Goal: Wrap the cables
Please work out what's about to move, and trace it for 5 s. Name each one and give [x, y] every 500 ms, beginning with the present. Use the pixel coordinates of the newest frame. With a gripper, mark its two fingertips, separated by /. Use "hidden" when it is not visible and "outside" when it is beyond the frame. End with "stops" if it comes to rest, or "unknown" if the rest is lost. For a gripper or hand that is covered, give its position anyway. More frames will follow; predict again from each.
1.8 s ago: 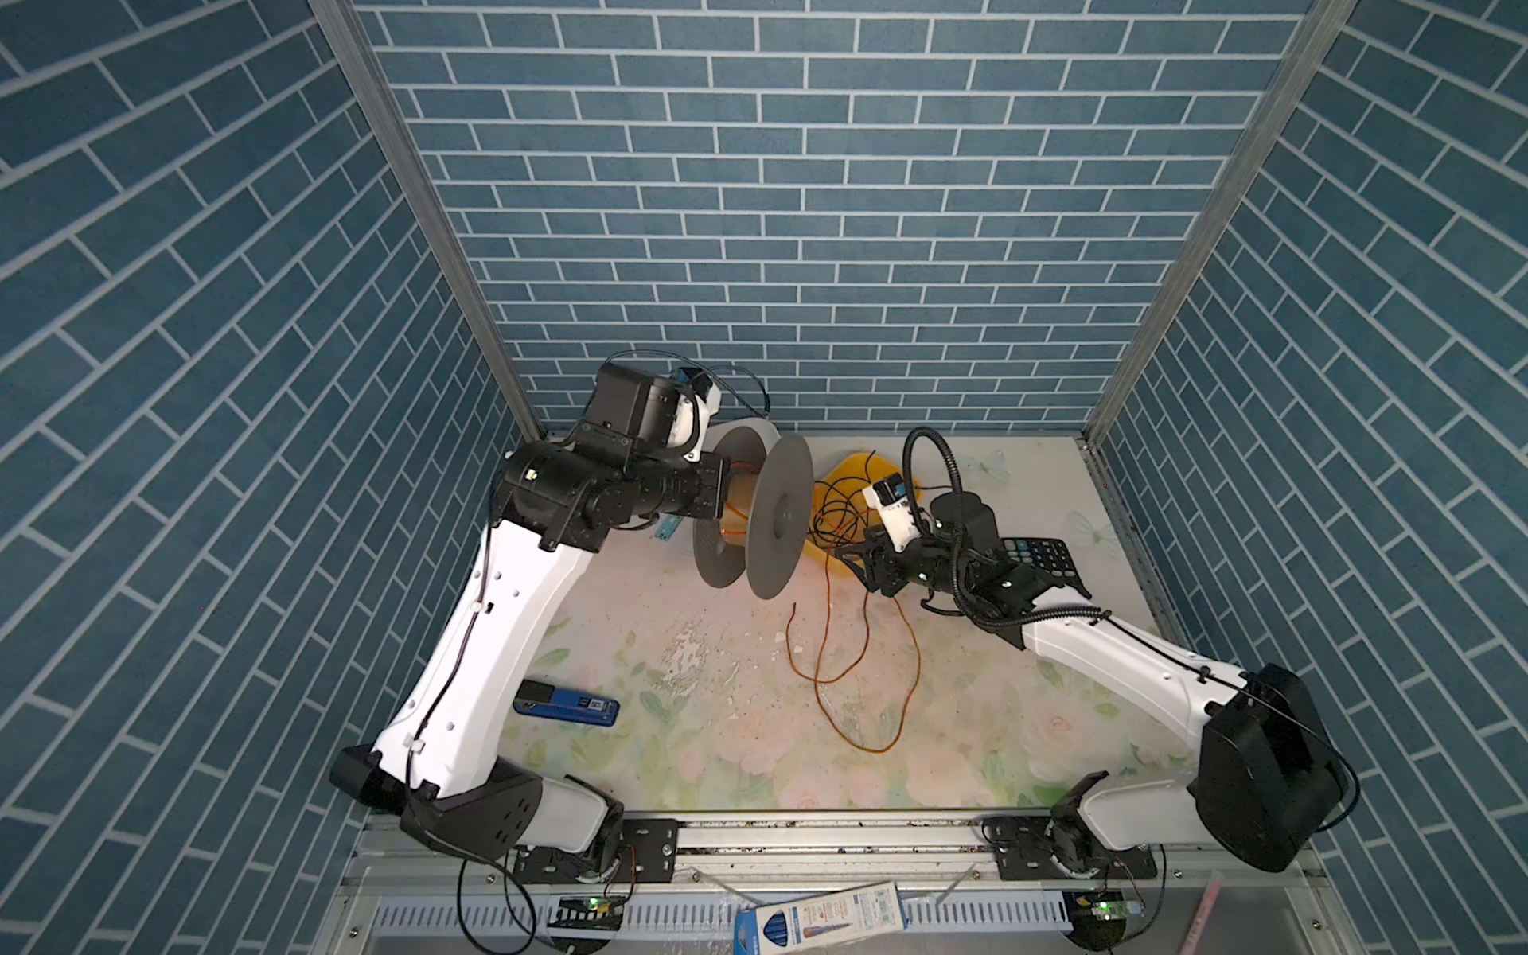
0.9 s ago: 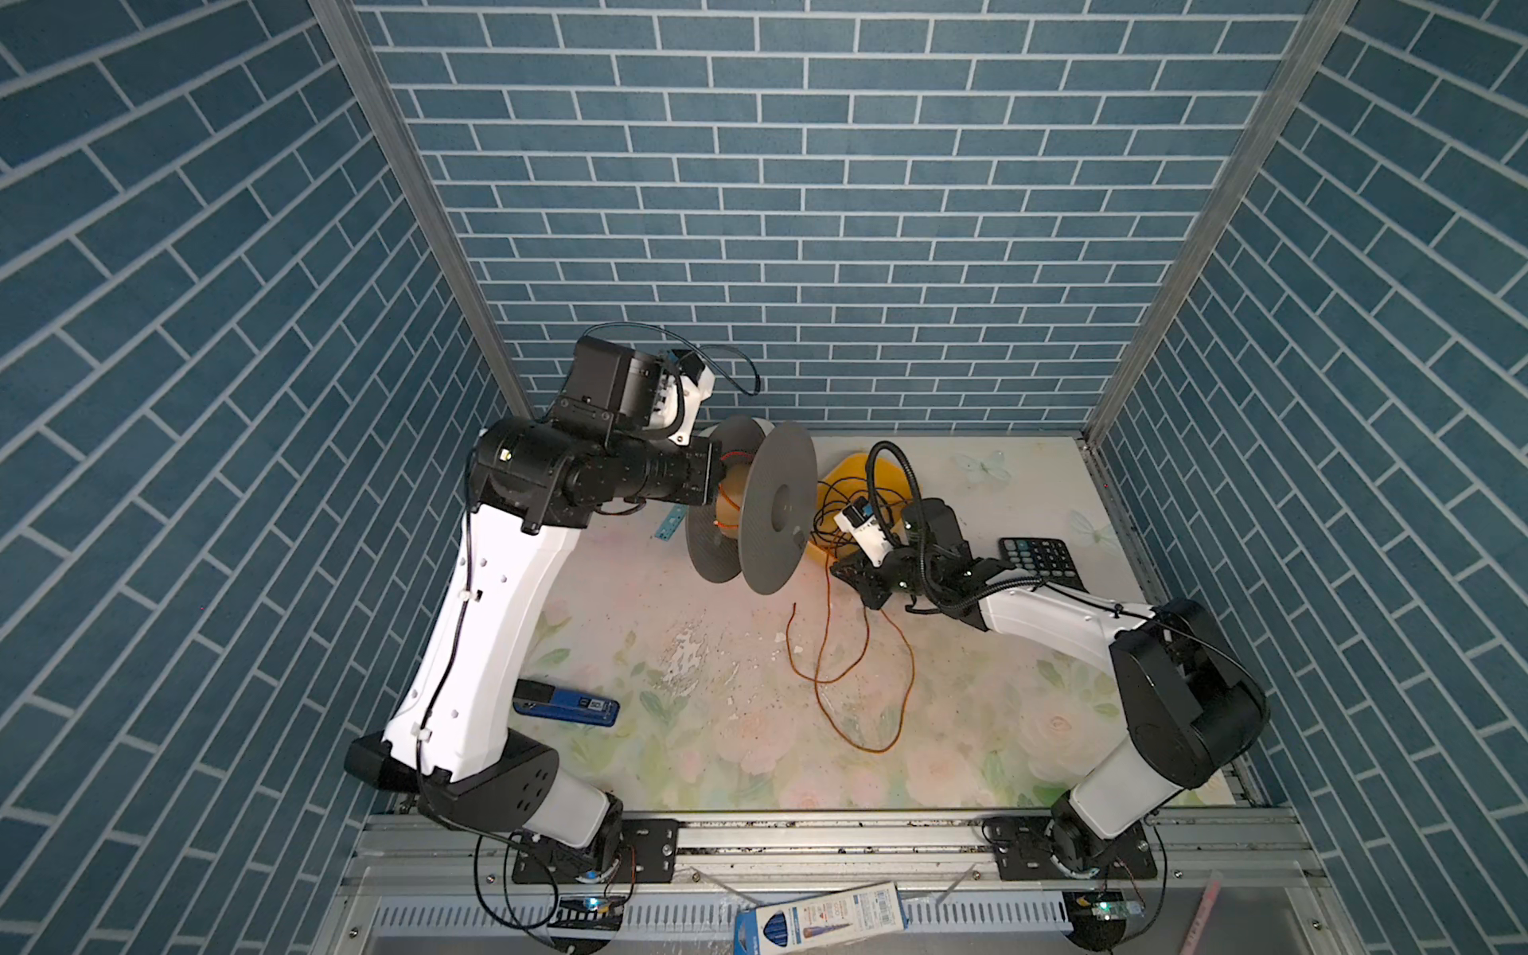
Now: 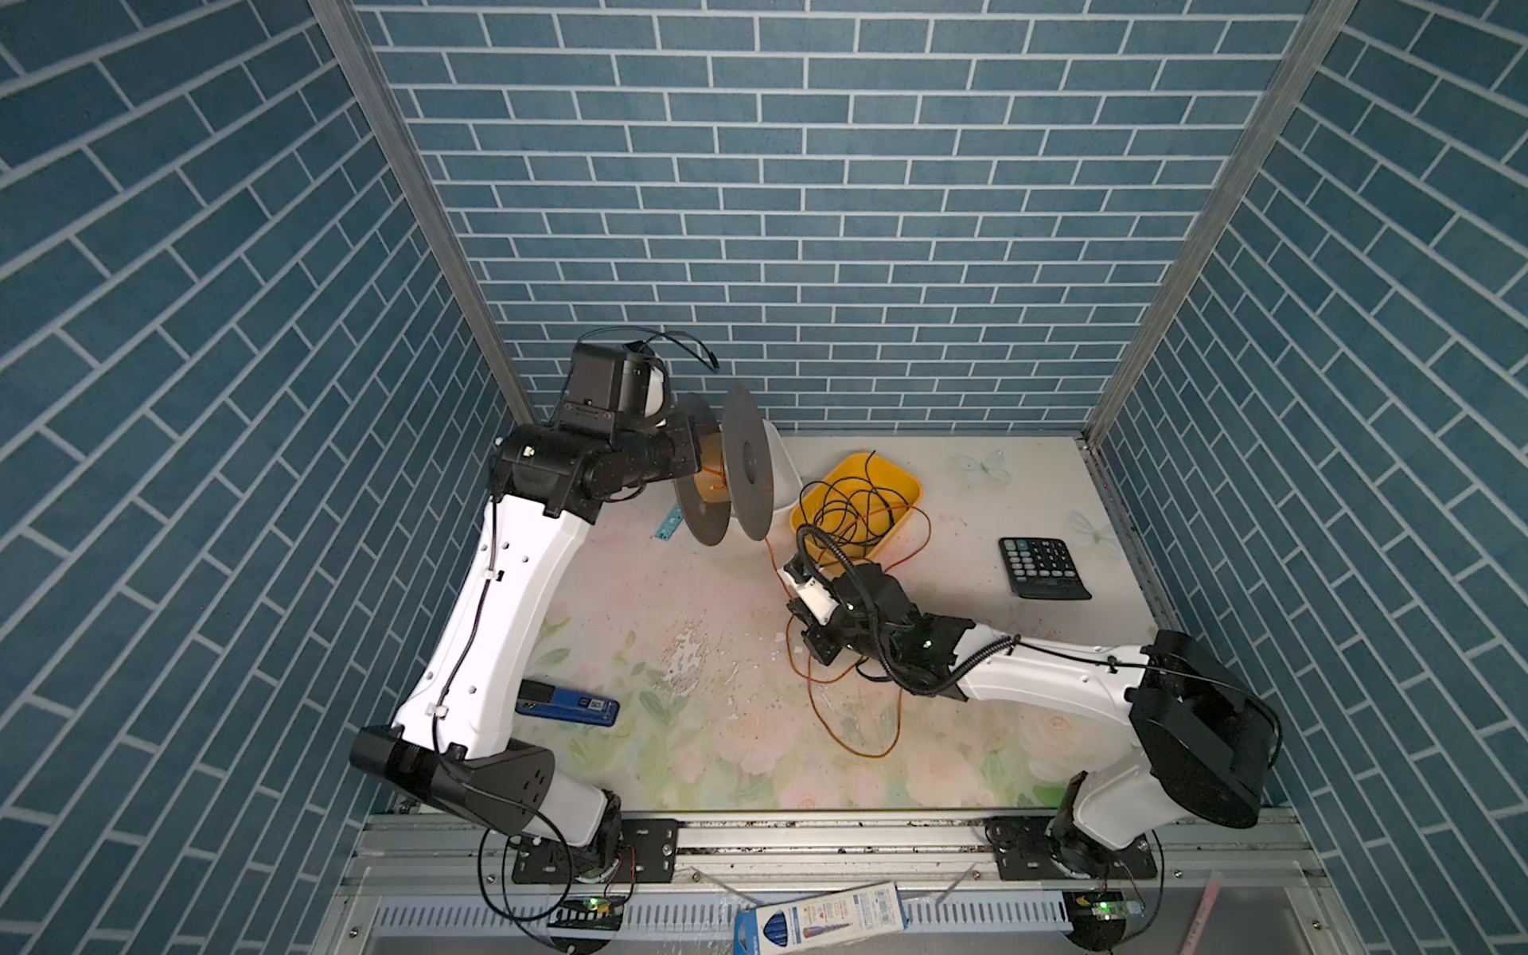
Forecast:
grey cable spool: [723, 468] [690, 480] [700, 512] [704, 534] [707, 542] [709, 546] [713, 552] [716, 558] [729, 562] [735, 561] [735, 531]
thin red cable: [845, 633] [817, 645] [803, 643] [807, 635] [814, 630] [816, 629] [815, 634] [814, 632] [822, 627] [829, 623] [827, 614]
left gripper: [704, 456]/[704, 477] [678, 466]/[680, 487] [690, 496]/[689, 518] [696, 514]/[694, 536] [700, 521]/[698, 542] [702, 524]/[700, 546] [708, 530]/[705, 551] [711, 534]/[709, 556] [723, 540]/[717, 561] [725, 538]/[718, 559] [719, 509]/[713, 531]
right gripper: [790, 604]/[797, 614] [755, 642]/[762, 649] [739, 617]/[746, 626] [737, 591]/[744, 600] [760, 576]/[767, 585] [785, 574]/[792, 584] [784, 590]/[791, 599] [771, 569]/[778, 578] [785, 535]/[792, 544] [794, 511]/[801, 522] [809, 532]/[825, 554]

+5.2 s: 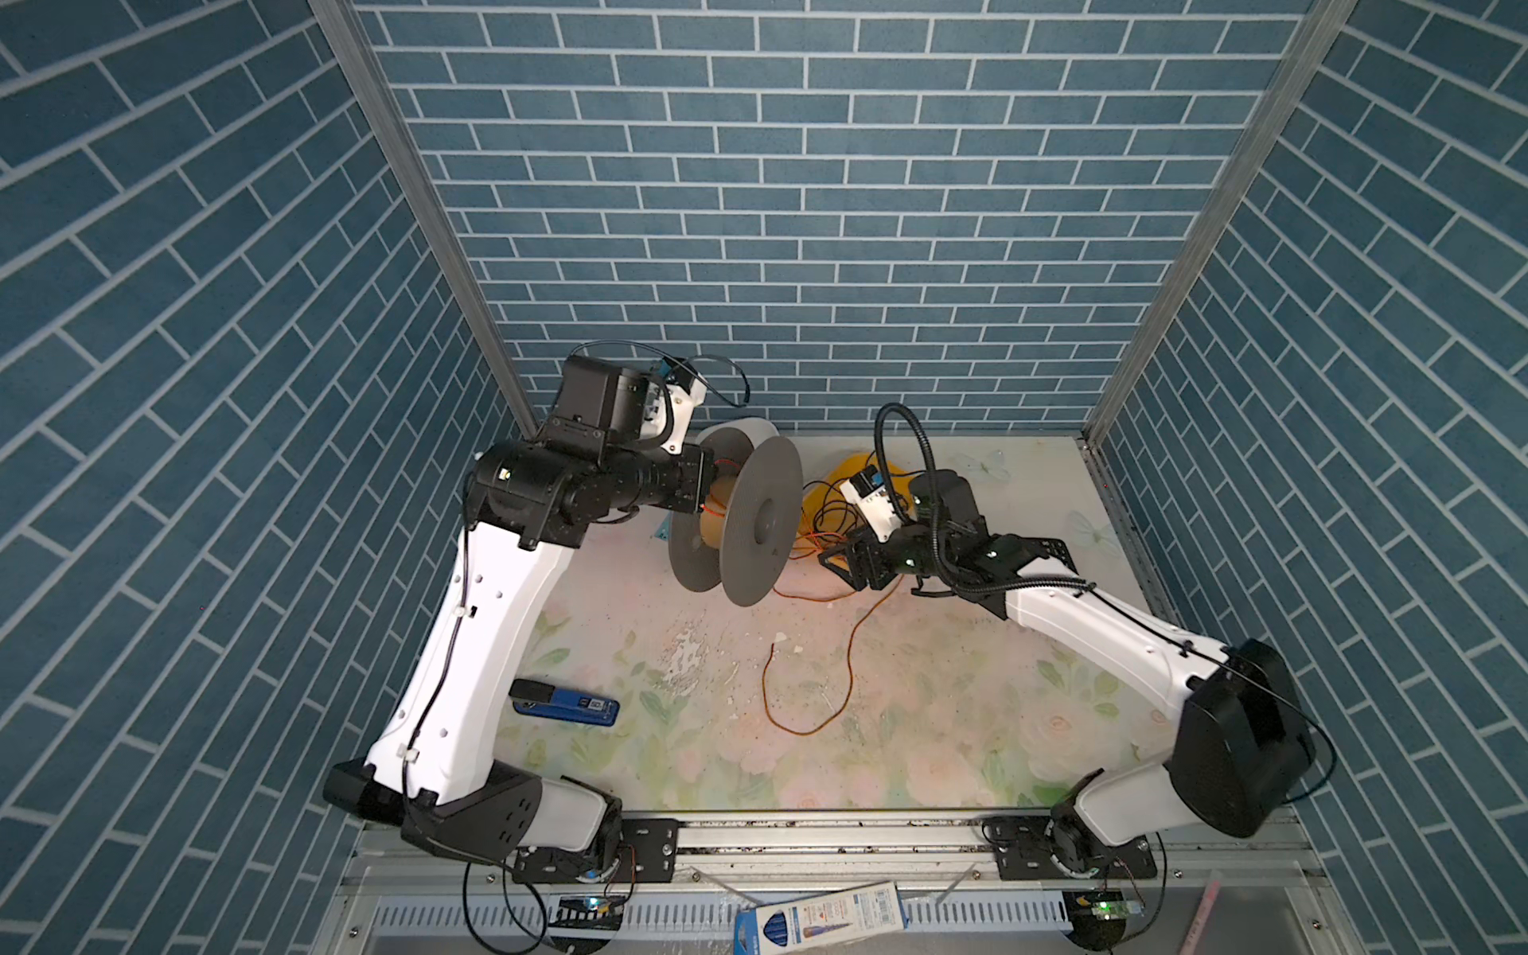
grey cable spool: [735, 513] [736, 498] [737, 483] [729, 479] [719, 485] [688, 475] [685, 482] [673, 492] [673, 499] [680, 499] [697, 497]
thin red cable: [824, 609] [825, 608] [826, 607] [827, 602] [831, 587] [833, 573] [836, 575] [840, 567] [850, 552] [848, 552] [809, 611]
left gripper: [716, 492]/[711, 513] [714, 479]/[710, 500] [712, 466]/[710, 487] [703, 463]/[700, 484] [690, 468]/[688, 489] [661, 461]/[659, 482] [657, 468]/[654, 489] [647, 478]/[645, 499] [647, 485]/[645, 506] [652, 485]/[649, 506] [664, 477]/[661, 499]
right gripper: [819, 552]/[840, 580] [799, 564]/[823, 597] [779, 577]/[805, 614] [782, 549]/[804, 591] [800, 506]/[809, 547] [876, 516]/[881, 525] [902, 528]/[907, 537] [926, 521]/[931, 537] [955, 494]/[960, 518] [948, 489]/[953, 513] [895, 497]/[912, 525]

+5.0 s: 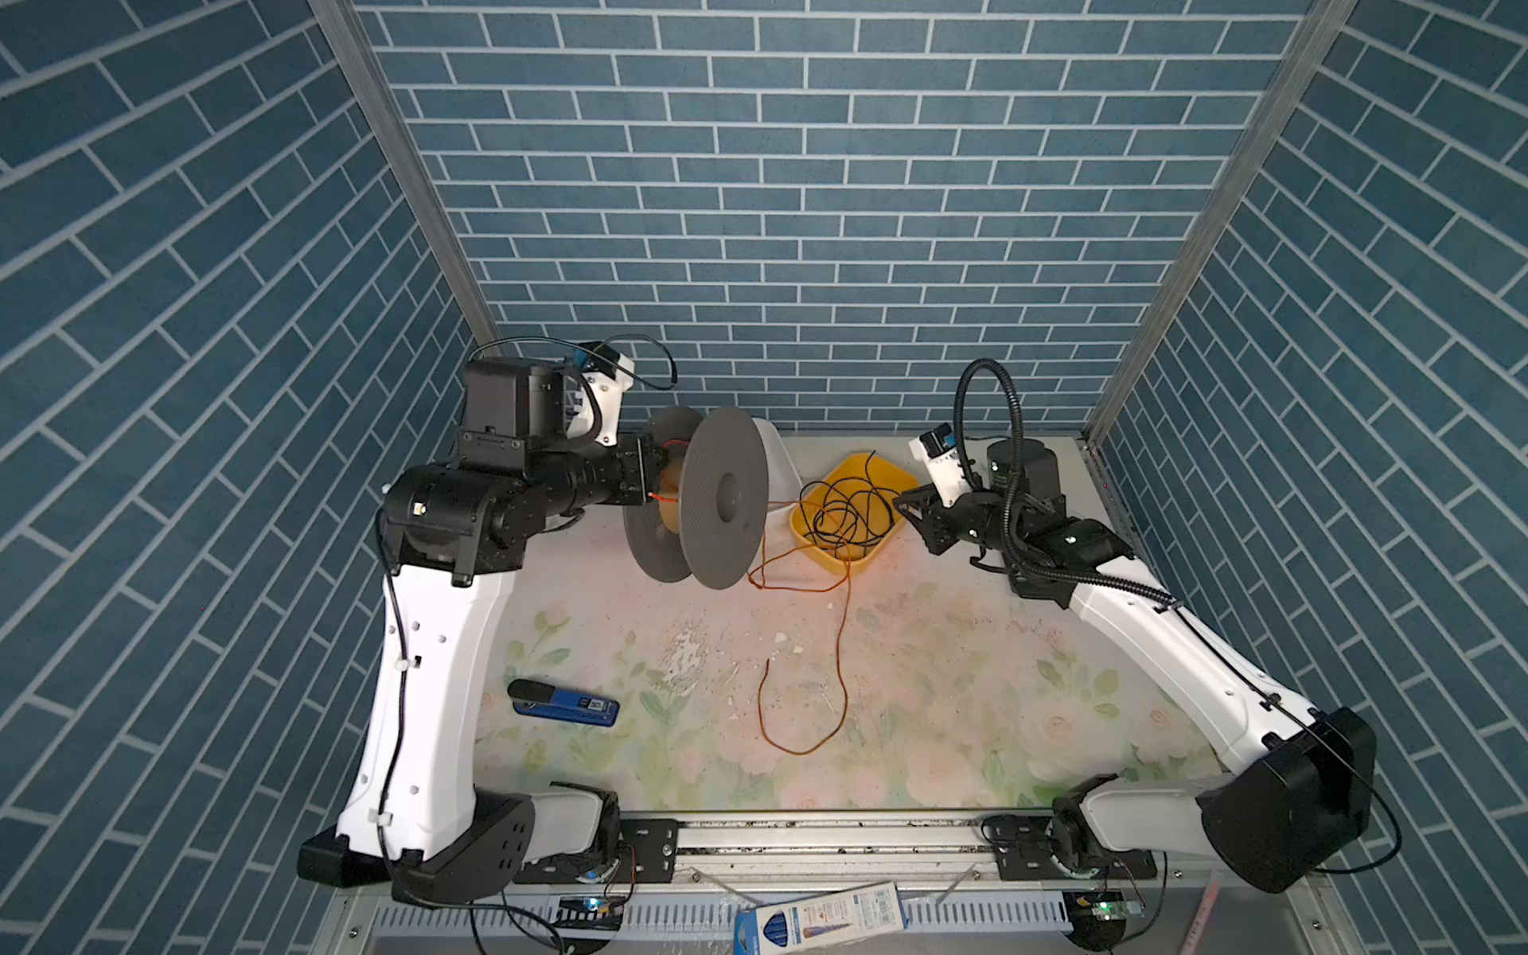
grey cable spool: [697, 497] [702, 497] [704, 489] [707, 486] [709, 485] [707, 488] [703, 492] [700, 492] [700, 496] [709, 525] [718, 542]
thin red cable: [809, 611] [786, 637] [786, 635] [787, 634] [788, 633] [800, 616] [815, 596] [827, 577] [836, 560] [848, 537] [843, 575]
left gripper: [664, 477]/[661, 499] [666, 475]/[664, 497] [666, 469]/[664, 491] [667, 468]/[665, 489] [668, 468]/[666, 489] [667, 471]/[664, 492] [665, 474]/[662, 495] [664, 475]/[661, 497] [664, 477]/[661, 499] [681, 504]/[679, 526] [693, 518]/[689, 540]
right gripper: [895, 497]/[912, 525] [862, 513]/[883, 544] [848, 555]/[871, 584] [829, 560]/[854, 586] [808, 557]/[835, 581] [821, 539]/[842, 559] [845, 514]/[856, 530] [869, 493]/[876, 504] [899, 455]/[906, 465] [928, 401]/[937, 429] [898, 436]/[908, 464]

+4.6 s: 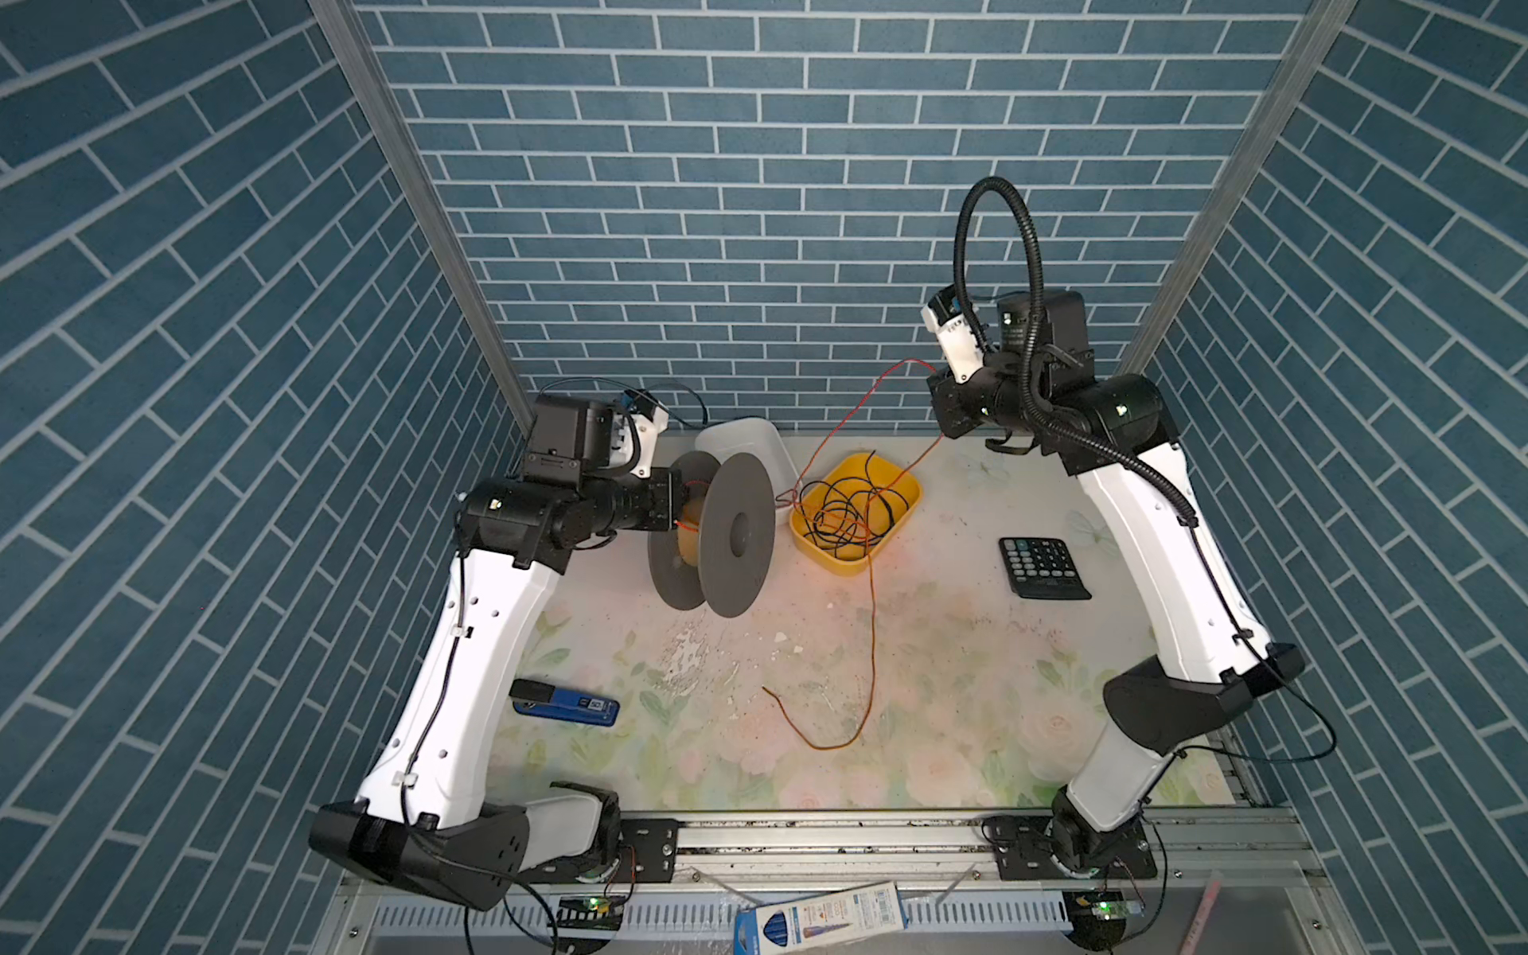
grey cable spool: [711, 532] [719, 544] [727, 556] [735, 568] [743, 576] [747, 583] [755, 606] [733, 602] [735, 590] [752, 575] [762, 568]
thin red cable: [850, 532] [841, 585] [831, 638] [825, 681] [830, 682] [831, 683] [855, 616] [931, 528] [842, 615] [817, 628] [812, 626]
left gripper: [685, 511]/[683, 532] [695, 520]/[691, 542] [704, 530]/[698, 551] [713, 539]/[706, 560] [722, 545]/[713, 567] [726, 552]/[716, 573] [735, 573]/[721, 592] [723, 571]/[709, 590] [728, 559]/[716, 579] [738, 544]/[726, 563] [745, 537]/[735, 559]
right gripper: [933, 389]/[943, 423] [889, 447]/[900, 474] [845, 505]/[856, 525] [809, 554]/[821, 569] [809, 568]/[819, 582] [807, 575]/[817, 590] [886, 446]/[893, 456] [1036, 389]/[1046, 399] [962, 479]/[985, 497] [867, 594]/[893, 614] [826, 616]/[843, 630]

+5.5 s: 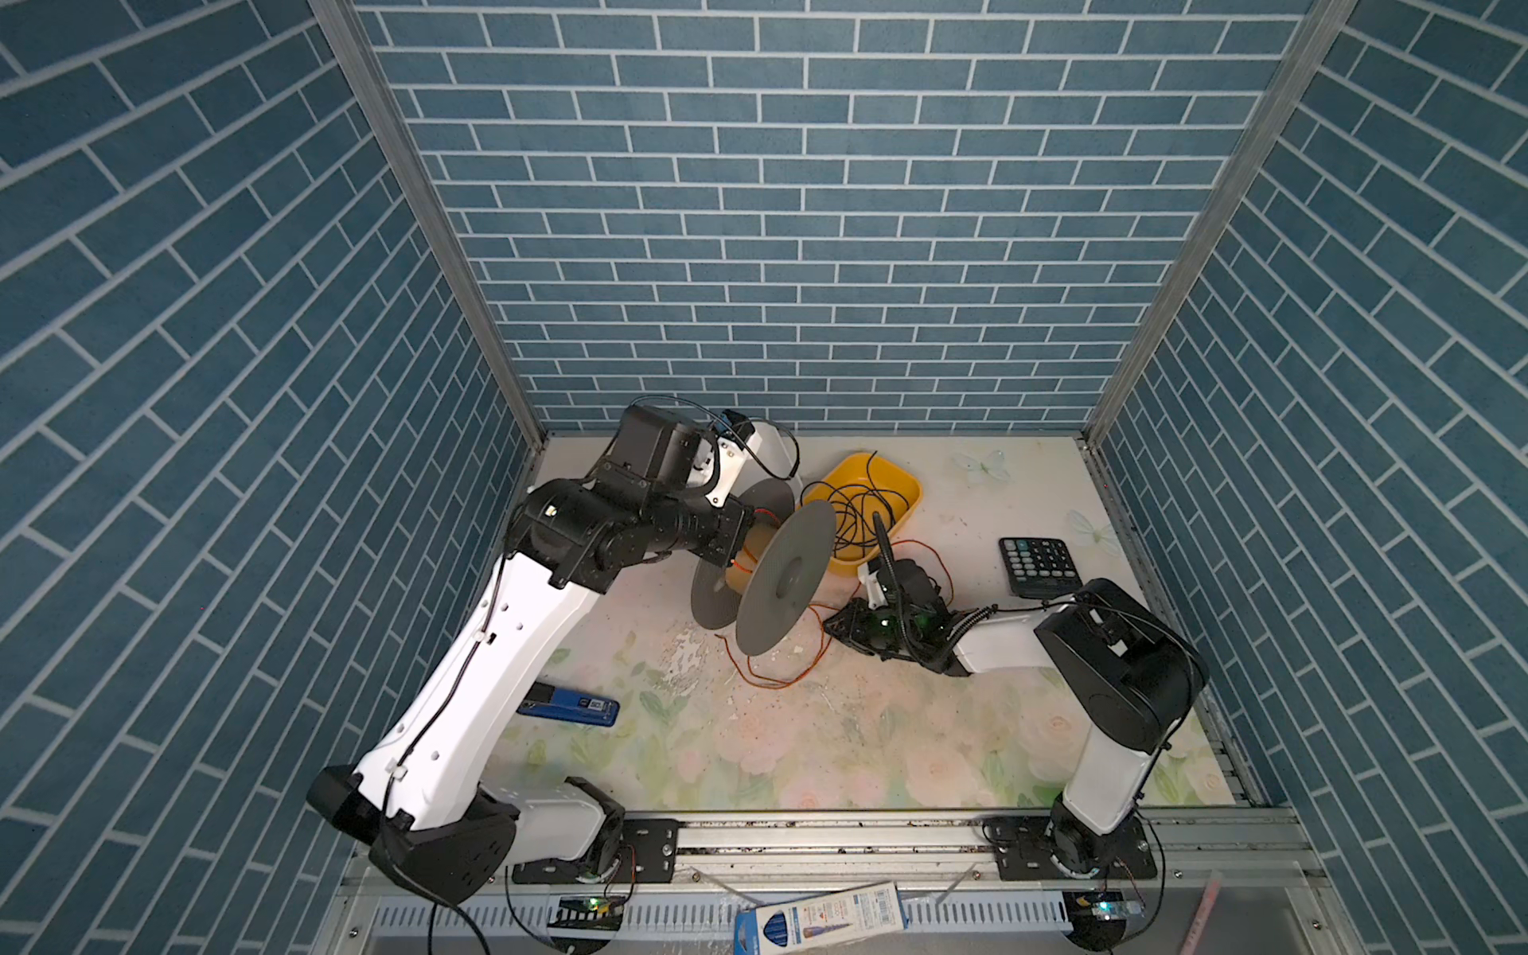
grey cable spool: [764, 568] [731, 560] [722, 564] [720, 569] [730, 567] [751, 552] [755, 537] [753, 533] [732, 524] [701, 515] [669, 516]
thin red cable: [826, 618] [838, 600] [902, 545] [897, 550] [876, 584] [876, 568] [877, 547] [891, 546] [890, 542] [875, 541] [838, 547]
left gripper: [747, 537]/[738, 559] [721, 536]/[709, 555] [709, 543]/[697, 562] [707, 547]/[695, 566] [716, 543]/[704, 562] [736, 527]/[727, 548] [737, 512]/[731, 534] [734, 508]/[729, 529] [712, 502]/[708, 524] [680, 496]/[678, 518] [651, 497]/[649, 519]
right gripper: [821, 623]/[836, 635] [886, 570]/[893, 579] [1012, 486]/[1020, 496] [1058, 472]/[1071, 488] [1026, 482]/[1049, 513] [940, 511]/[965, 540] [899, 578]/[921, 609] [806, 619]/[842, 650] [779, 615]/[806, 639] [788, 593]/[802, 607] [878, 552]/[886, 572]

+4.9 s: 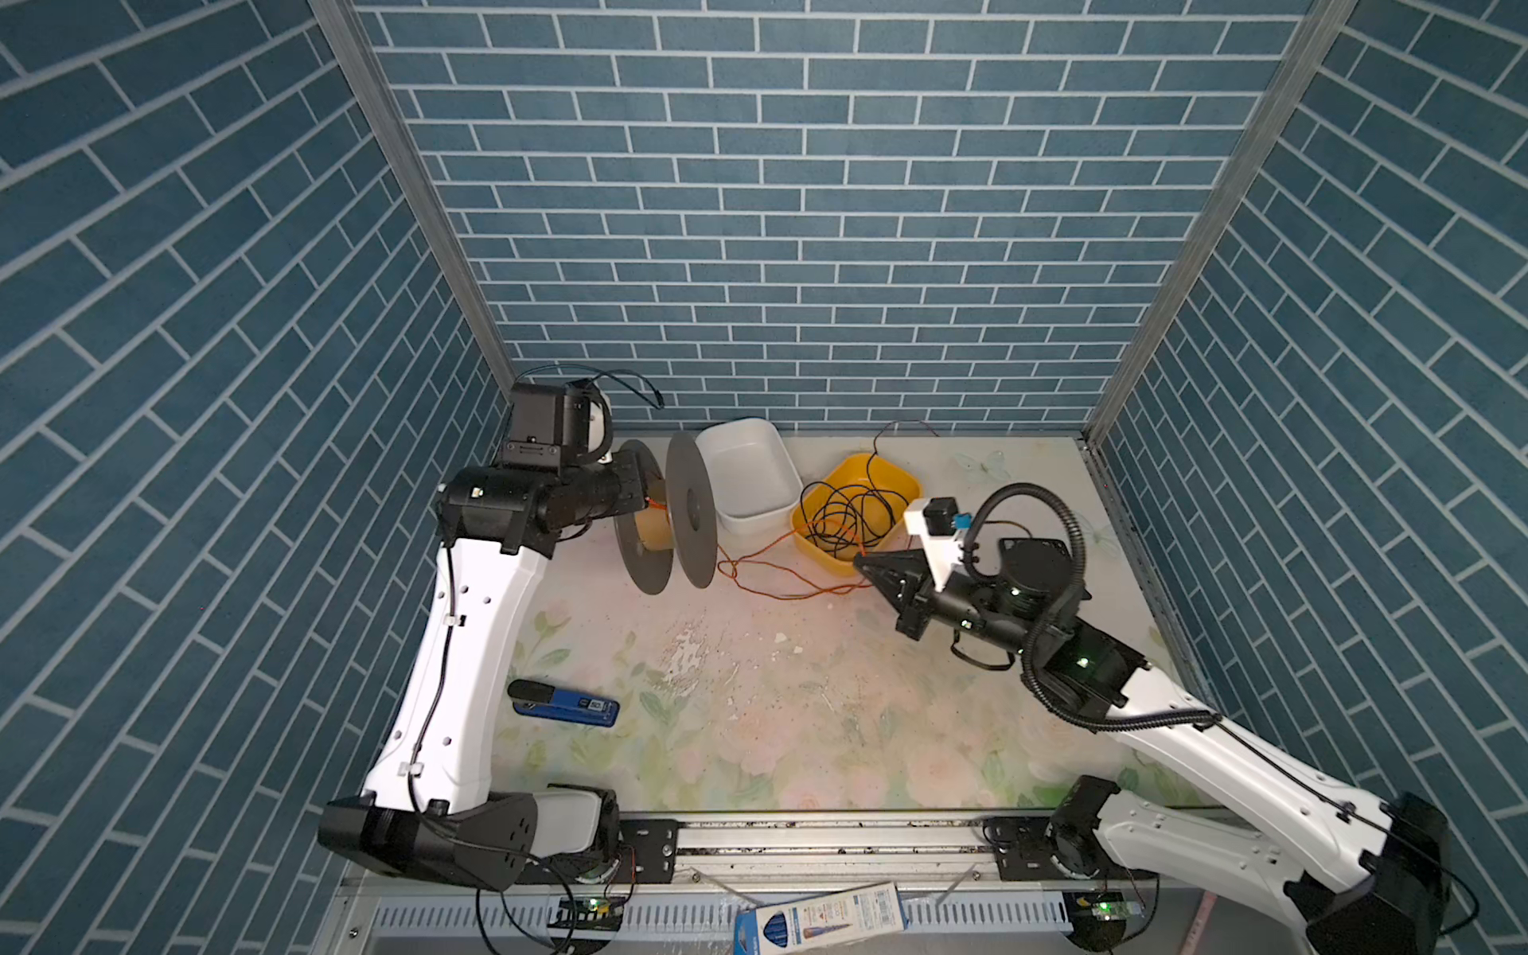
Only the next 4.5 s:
grey cable spool: [666, 513] [683, 528] [700, 532] [706, 534] [707, 535] [704, 535] [697, 537] [683, 537] stops
thin red cable: [833, 549] [859, 537] [830, 562] [824, 574] [828, 580] [828, 582] [830, 576] [851, 526] [884, 500] [911, 519]
left gripper: [649, 494]/[647, 516] [657, 509]/[657, 530] [669, 511]/[669, 532] [675, 513]/[675, 534] [676, 513]/[676, 535] [675, 513]/[675, 535] [670, 514]/[670, 535] [661, 517]/[661, 538] stops
right gripper: [855, 559]/[867, 573] [969, 525]/[962, 568] [936, 570]/[941, 606] [852, 590]/[878, 622] [782, 590]/[819, 611] [764, 594]/[800, 608] [786, 581]/[816, 593] [896, 506]/[912, 526] [1037, 476]/[1050, 502] [1136, 499]/[1144, 515]

